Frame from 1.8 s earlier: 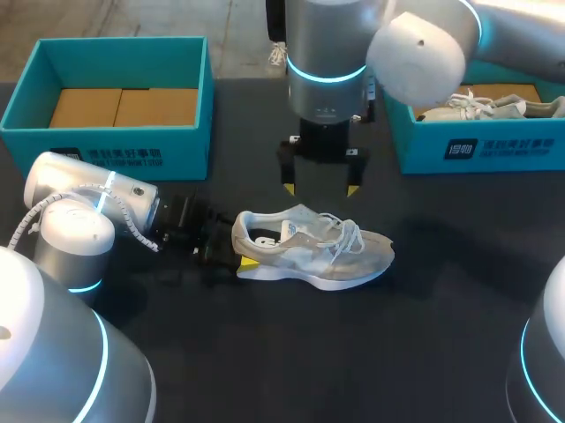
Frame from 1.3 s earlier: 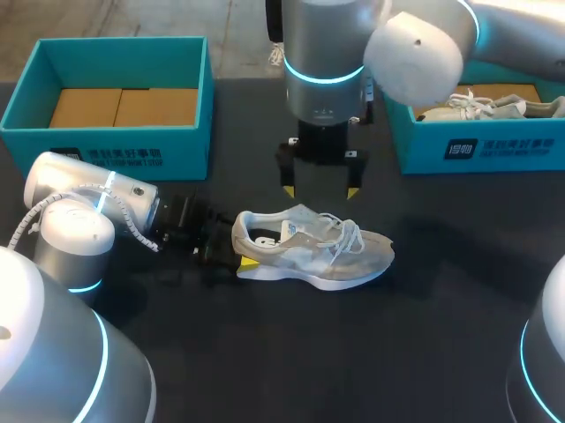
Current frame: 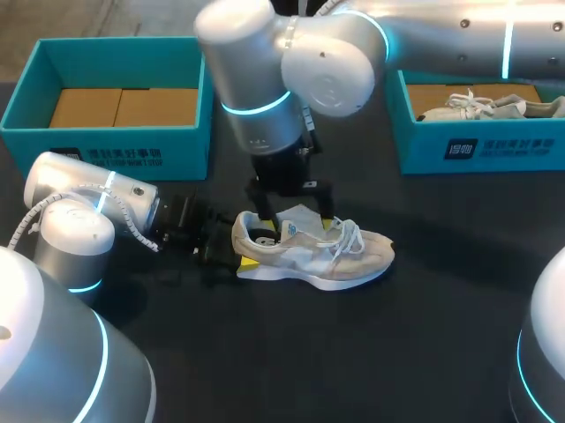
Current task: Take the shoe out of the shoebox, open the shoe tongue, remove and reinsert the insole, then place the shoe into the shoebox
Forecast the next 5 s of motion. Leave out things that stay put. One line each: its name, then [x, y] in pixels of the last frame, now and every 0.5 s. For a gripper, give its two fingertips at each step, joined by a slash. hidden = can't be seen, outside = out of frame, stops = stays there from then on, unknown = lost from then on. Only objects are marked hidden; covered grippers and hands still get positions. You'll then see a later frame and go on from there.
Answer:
robot's right gripper: [279, 229]/[324, 228] [276, 240]/[319, 238] [288, 243]/[330, 239] [296, 240]/[328, 236] [306, 237]/[325, 234] [315, 233]/[330, 230] [332, 229]/[338, 228] [357, 235]/[359, 235] [374, 236]/[376, 236] [374, 246]/[396, 247] [362, 239]/[408, 241]

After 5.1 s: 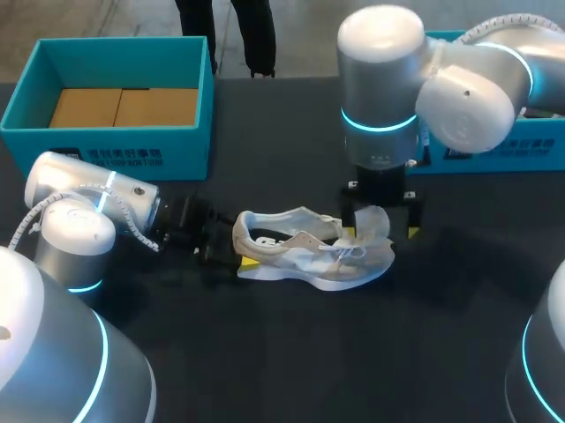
robot's right gripper: [358, 235]/[406, 235] [350, 222]/[395, 204] [331, 210]/[354, 185] [330, 192]/[331, 191] [327, 191]/[327, 191] [306, 198]/[306, 198] [298, 212]/[298, 212] [293, 232]/[293, 232] [303, 238]/[303, 238] [300, 243]/[303, 231] [299, 248]/[301, 236]

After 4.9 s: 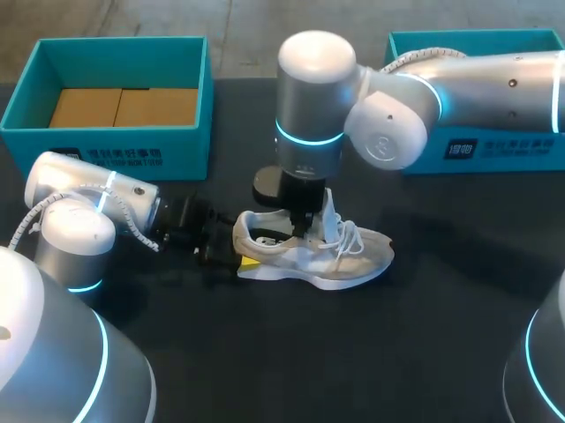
black insole: [313, 252] [313, 252] [313, 252] [314, 247] [312, 244] [309, 241] [307, 237] stops
robot's right gripper: [300, 246]/[301, 234] [298, 249]/[299, 244] [302, 248]/[302, 248] [308, 238]/[308, 237] [298, 228]/[298, 227] [290, 219]/[290, 218] [278, 212]/[278, 212] [269, 208]/[268, 207] [270, 209]/[269, 207] [273, 214]/[268, 201] [273, 204]/[270, 191]

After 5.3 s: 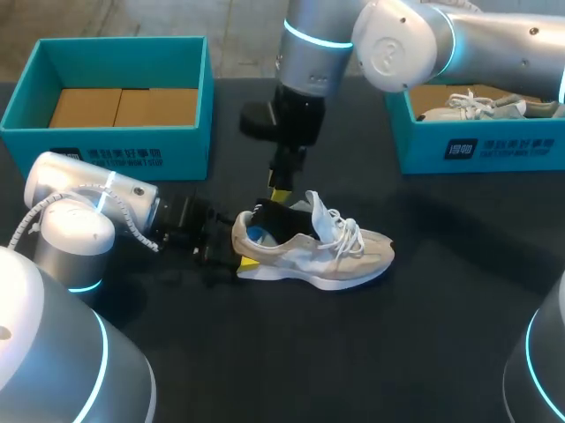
robot's right gripper: [277, 200]/[275, 188] [271, 200]/[270, 193] [269, 195]/[269, 195] [279, 173]/[279, 173] [302, 145]/[302, 145] [298, 137]/[298, 137] [288, 142]/[288, 142] [288, 142]/[288, 142] [287, 148]/[287, 148] [280, 164]/[280, 162] [280, 184]/[280, 182]

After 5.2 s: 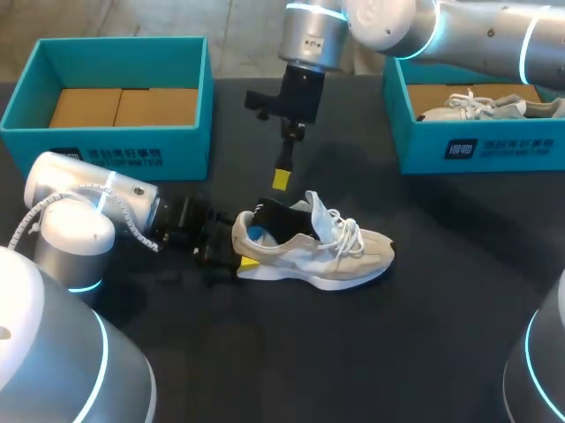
black insole: [306, 235] [306, 235] [306, 235] [306, 235] [306, 235] [306, 235] [305, 232] [294, 206] [284, 179] [282, 152] [282, 135]
robot's right gripper: [279, 189]/[279, 186] [273, 196]/[273, 195] [268, 205]/[268, 203] [270, 209]/[271, 208] [263, 215]/[264, 216] [264, 220]/[265, 220] [266, 219]/[266, 219] [267, 199]/[267, 199] [259, 164]/[259, 164] [256, 142]/[257, 141] [261, 131]/[261, 130]

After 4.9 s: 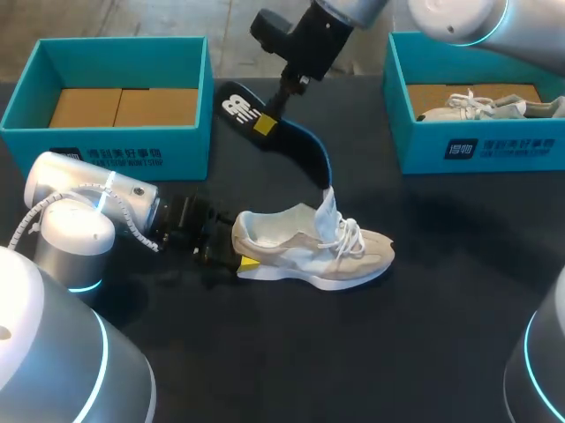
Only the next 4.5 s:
black insole: [282, 136] [282, 134] [280, 127] [264, 100] [265, 83] [266, 67] [275, 82] [284, 95] [303, 109] [324, 125]
robot's right gripper: [260, 131]/[261, 130] [260, 131]/[261, 130] [252, 117]/[253, 116] [239, 86]/[239, 85] [237, 61]/[237, 60] [249, 33]/[249, 33] [261, 52]/[261, 52] [273, 64]/[273, 63] [280, 66]/[280, 66] [308, 87]/[308, 87]

